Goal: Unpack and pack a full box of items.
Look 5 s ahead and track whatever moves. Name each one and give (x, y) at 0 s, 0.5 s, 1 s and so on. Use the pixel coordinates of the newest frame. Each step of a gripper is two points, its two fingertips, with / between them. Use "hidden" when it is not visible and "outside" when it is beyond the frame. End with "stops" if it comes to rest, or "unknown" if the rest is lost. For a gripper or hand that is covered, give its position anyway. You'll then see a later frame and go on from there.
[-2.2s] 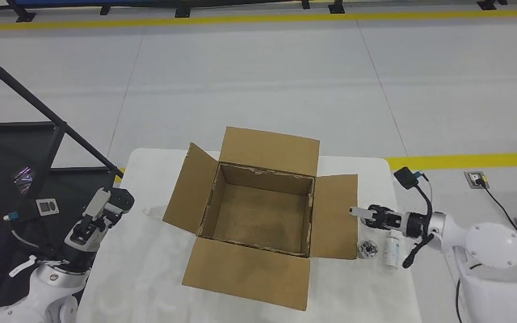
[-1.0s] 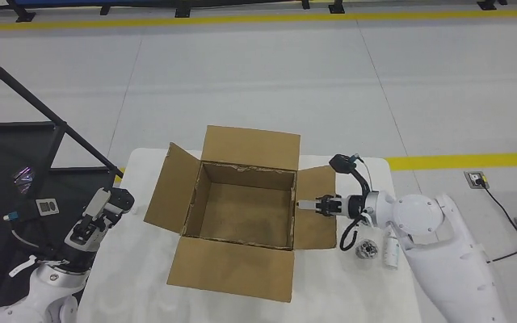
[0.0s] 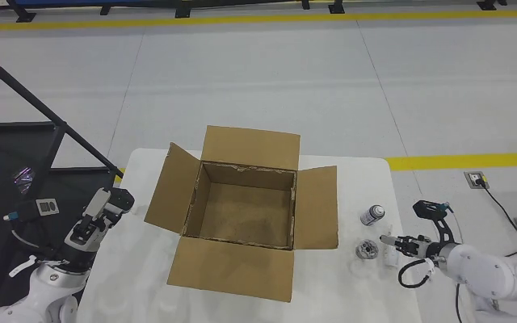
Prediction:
white spray bottle: (392, 249) (392, 249) (392, 249) (392, 249) (334, 234) (276, 219) (229, 207) (225, 205) (221, 203) (237, 211) (244, 214)
robot's left gripper: (125, 192)/(103, 192) (125, 192)/(103, 192) (125, 192)/(103, 192) (125, 192)/(103, 192) (125, 192)/(103, 192) (107, 198)/(80, 200) (99, 202)/(68, 206) stops
robot's right gripper: (380, 238)/(421, 245) (378, 243)/(414, 250) (381, 245)/(405, 249) (378, 246)/(399, 250) (397, 213)/(407, 215) (299, 204)/(308, 198) (220, 213)/(230, 207) (224, 210)/(234, 205) (217, 204)/(226, 200) (234, 216)/(242, 213) (215, 216)/(252, 203)

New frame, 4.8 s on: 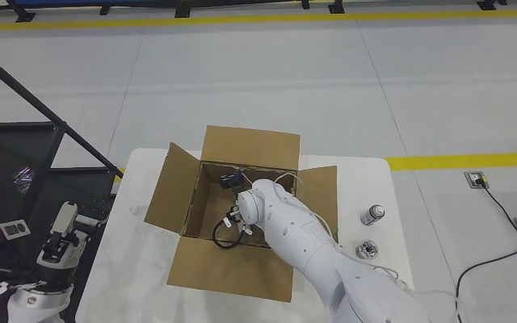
solder wire spool: (367, 250) (367, 250) (367, 250) hidden (367, 250) (367, 250) (367, 250) (332, 225) (297, 201) (263, 177) hidden
robot's right gripper: (223, 219)/(251, 209) (203, 209)/(242, 192) (185, 202)/(225, 180) (228, 192)/(278, 176) (327, 208)/(379, 219) (349, 243)/(393, 266) (345, 238)/(388, 260) (358, 243)/(375, 252) (370, 205)/(388, 215) (255, 177)/(275, 171) (248, 207)/(264, 201)

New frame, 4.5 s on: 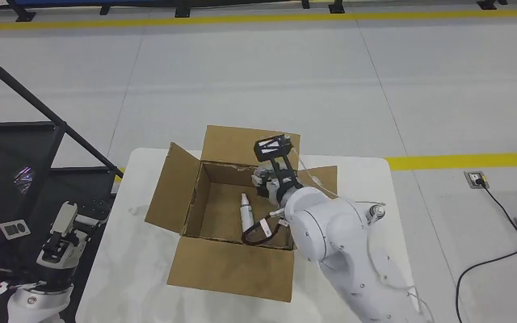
white spray bottle: (246, 215) (242, 216) (237, 216) (236, 217) (242, 216) stops
solder wire spool: (263, 177) hidden hidden hidden (256, 213) (256, 213) (256, 213) (256, 213) (256, 213) (256, 213) hidden
small aerosol can: (372, 215) (372, 215) (372, 215) (372, 215) (372, 215) (372, 215) (372, 215) (372, 215) (356, 189) (334, 156) (272, 176)
robot's right gripper: (255, 177)/(275, 171) (248, 207)/(264, 201) (244, 209)/(264, 202) (235, 205)/(269, 195) (235, 179)/(275, 174) (335, 191)/(388, 209) (361, 206)/(403, 228) (356, 201)/(391, 219) (373, 201)/(383, 207) (330, 156)/(344, 158) (242, 186)/(252, 180)

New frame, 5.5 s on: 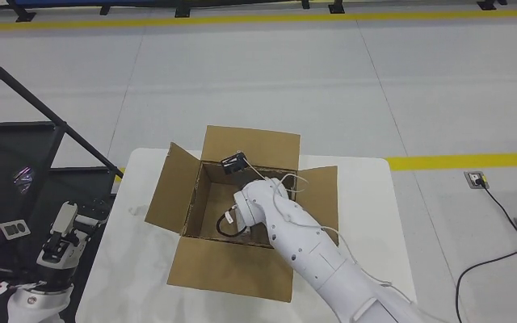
robot's left gripper: (99, 202)/(68, 206) (99, 202)/(68, 206) (98, 201)/(67, 205) (110, 198)/(113, 197) (144, 201)/(156, 205) (178, 210)/(192, 218) (189, 212)/(208, 218) (194, 213)/(215, 217) (193, 214)/(216, 218) (172, 201)/(186, 206) (142, 234)/(150, 235)
robot's right gripper: (244, 194)/(254, 190) (244, 194)/(256, 189) (233, 195)/(263, 184) (217, 180)/(250, 170) (260, 183)/(306, 175) (316, 199)/(348, 202) (294, 222)/(313, 199) (244, 220)/(266, 193) (236, 231)/(261, 204) (240, 213)/(266, 189) (254, 186)/(278, 173)

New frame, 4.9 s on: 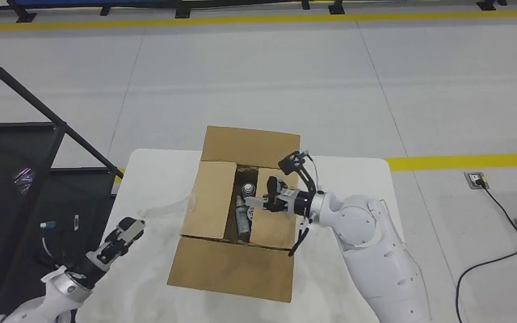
brown cardboard box: (242, 208) (242, 208) (243, 202) (244, 195) (244, 200) (243, 208) stops
robot's left gripper: (136, 222)/(142, 222) (168, 266)/(177, 269) (180, 263)/(173, 263) (181, 238)/(167, 230) (183, 221)/(180, 215) (184, 220)/(190, 216) (189, 221)/(201, 220) (190, 221)/(203, 221) (174, 208)/(184, 206) (129, 197)/(133, 188) (149, 222)/(150, 201)
robot's right gripper: (245, 202)/(270, 183) (283, 153)/(305, 154) (294, 143)/(310, 153) (293, 142)/(299, 152) (306, 147)/(301, 148) (300, 158)/(292, 152) (290, 188)/(288, 177) (273, 187)/(277, 193) (269, 193)/(274, 200) stops

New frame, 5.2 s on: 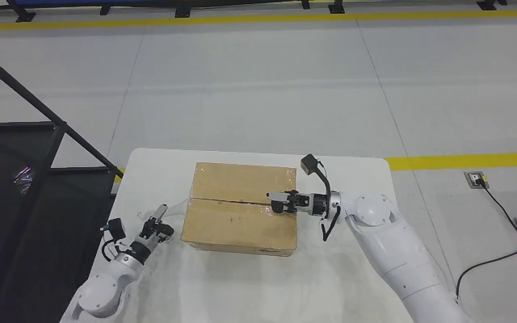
clear tape strip: (165, 209) (158, 204) (150, 199) (147, 192) (143, 184) (158, 179) (188, 170) (223, 181) (235, 203) stops
robot's left gripper: (167, 228)/(163, 204) (176, 217)/(170, 191) (161, 196)/(147, 176) (149, 185)/(137, 170) (162, 177)/(157, 165) (184, 176)/(187, 167) (198, 174)/(208, 165) (217, 179)/(231, 170) (226, 182)/(242, 175) (174, 173)/(171, 163) (155, 196)/(149, 185)
robot's right gripper: (269, 194)/(274, 202) (269, 194)/(274, 202) (269, 194)/(274, 202) (269, 194)/(274, 202) (268, 194)/(274, 202) (273, 200)/(276, 204) (282, 209)/(284, 211) (286, 213)/(288, 214) (289, 214)/(288, 213) (266, 211)/(271, 206) (249, 195)/(262, 201)

